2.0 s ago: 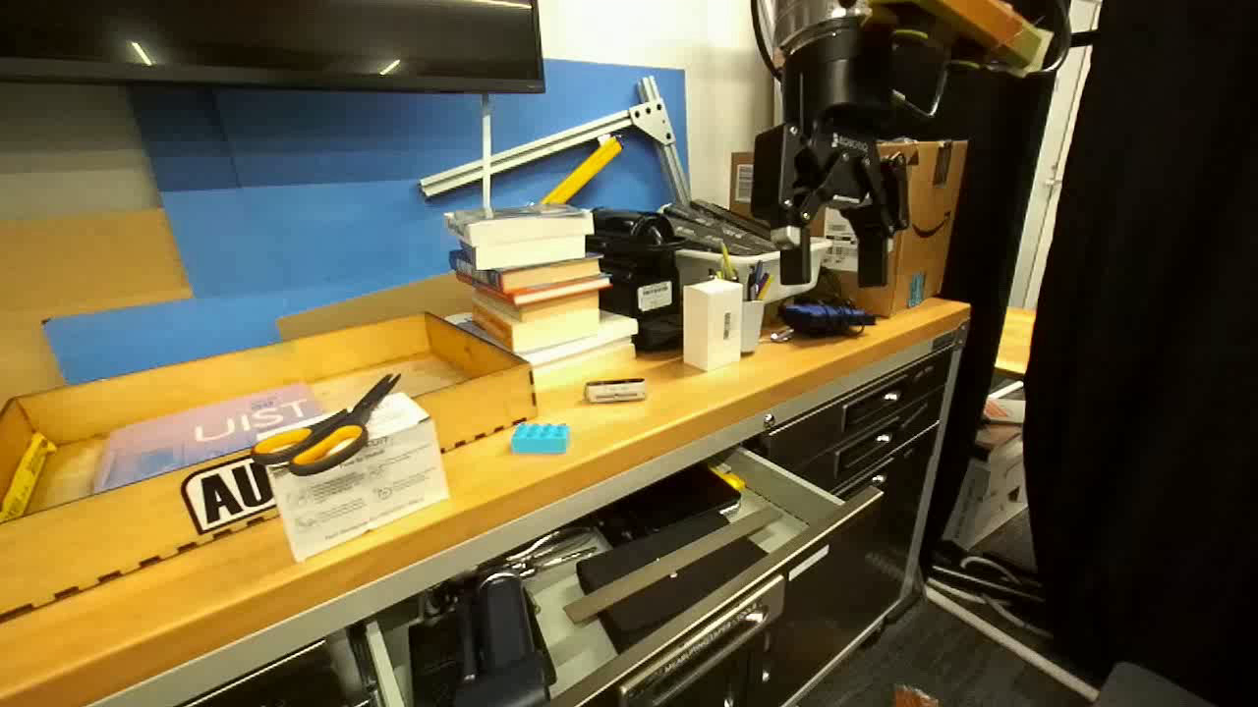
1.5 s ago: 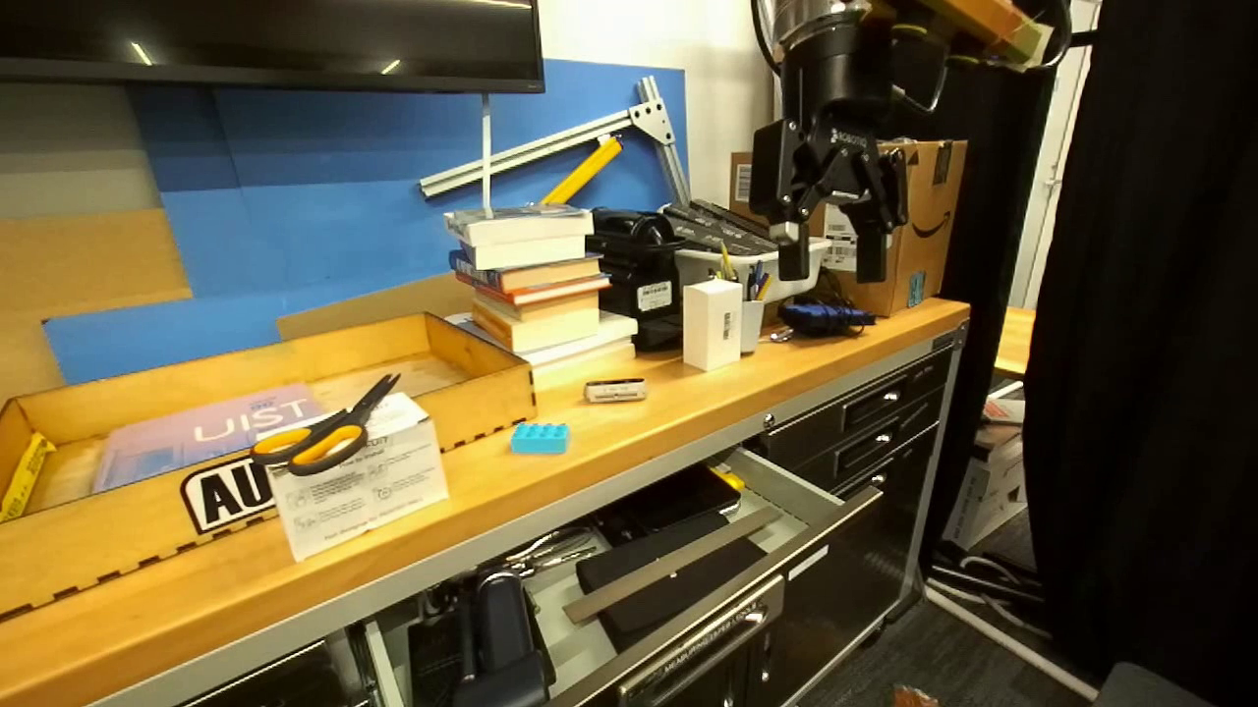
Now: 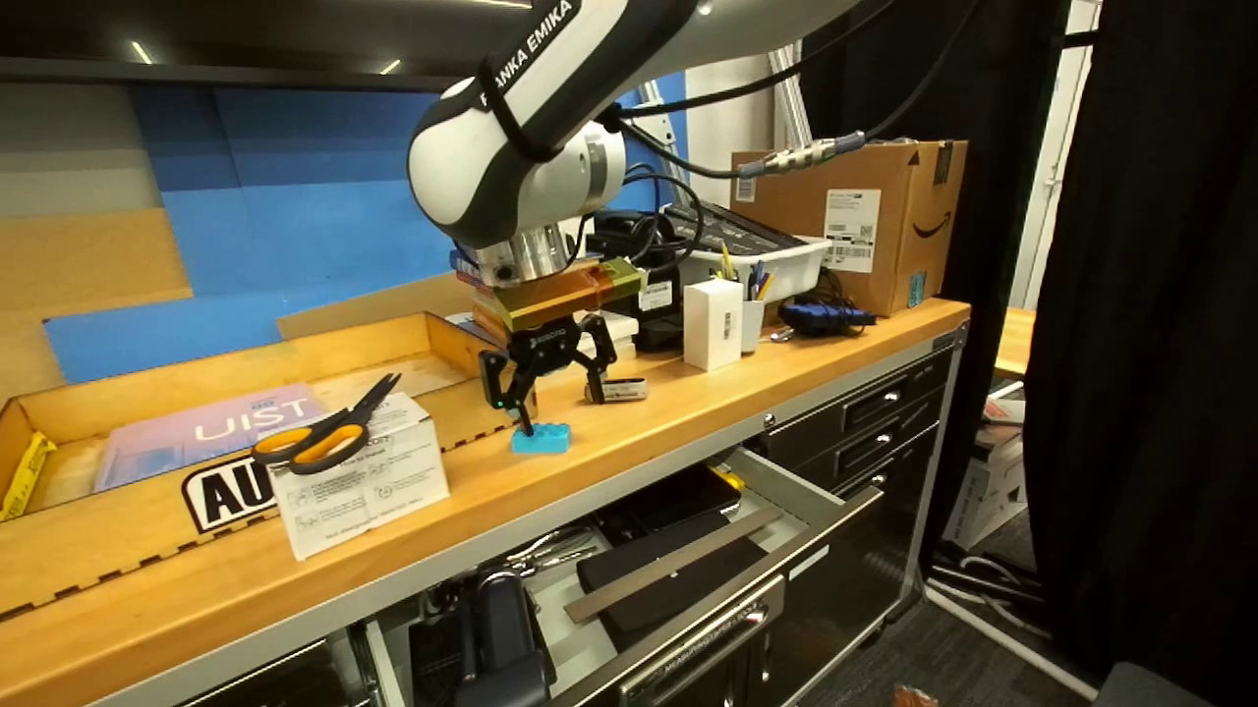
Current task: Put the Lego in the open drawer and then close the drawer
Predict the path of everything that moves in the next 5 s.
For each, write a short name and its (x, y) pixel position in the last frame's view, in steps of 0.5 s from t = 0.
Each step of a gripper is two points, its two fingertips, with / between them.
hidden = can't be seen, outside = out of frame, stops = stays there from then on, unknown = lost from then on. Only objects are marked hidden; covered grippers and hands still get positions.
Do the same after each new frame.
blue Lego brick: (541, 438) (550, 436) (559, 435) (600, 446) (651, 516) (667, 569) (665, 571) (662, 569) (643, 551) (613, 522) hidden
wide black drawer with metal handle: (625, 603) (625, 603) (625, 603) (625, 603) (625, 603) (625, 603) (625, 603) (622, 602) (603, 594) (570, 582) (554, 570)
gripper: (599, 402)/(534, 431) (583, 423)/(524, 449) (557, 434)/(531, 444) (618, 442)/(592, 454) (674, 506)/(645, 517) (705, 513)/(644, 535) (825, 505)/(746, 530) (875, 548)/(794, 573) (845, 553)/(765, 577) (770, 508)/(699, 526) (751, 484)/(681, 501)

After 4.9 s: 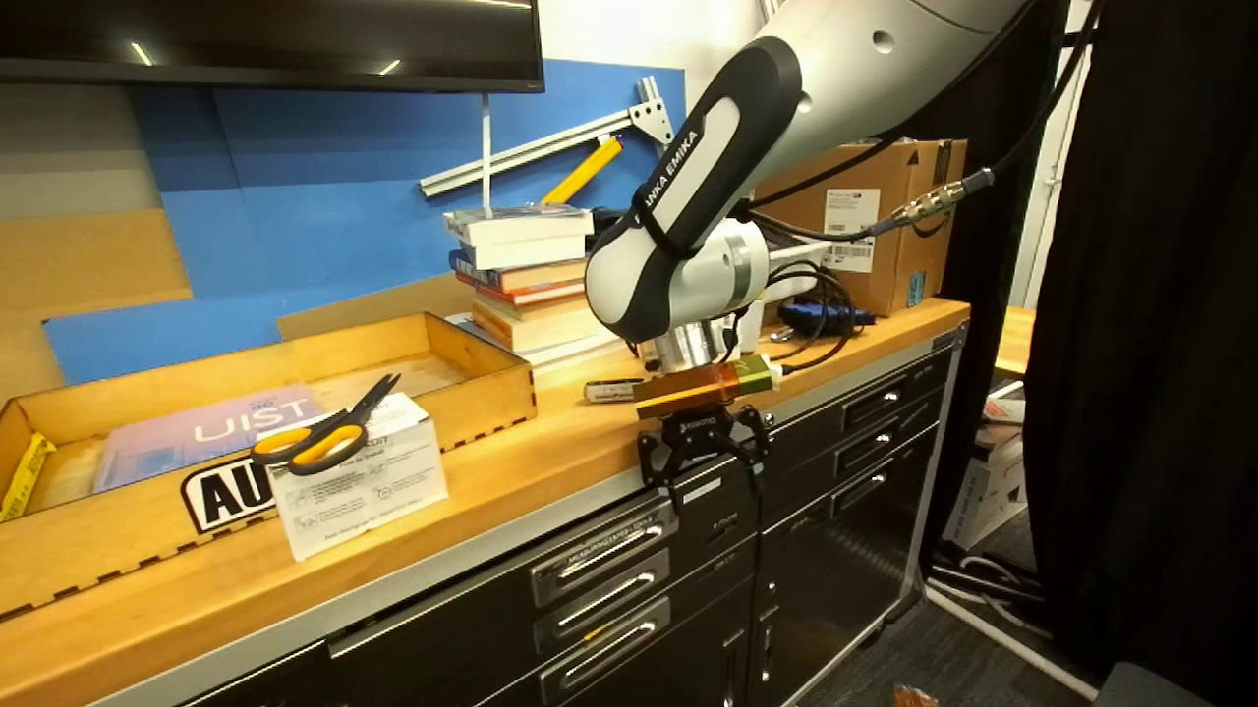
gripper: (753, 494)/(683, 512) (741, 418)/(667, 432) (709, 363)/(633, 381) (680, 410)/(612, 448) (665, 560)/(606, 631) (629, 564)/(566, 619) (630, 571)/(565, 621) (622, 585)/(552, 629) (599, 577)/(528, 621) (555, 573)/(482, 620) (547, 572)/(474, 620)

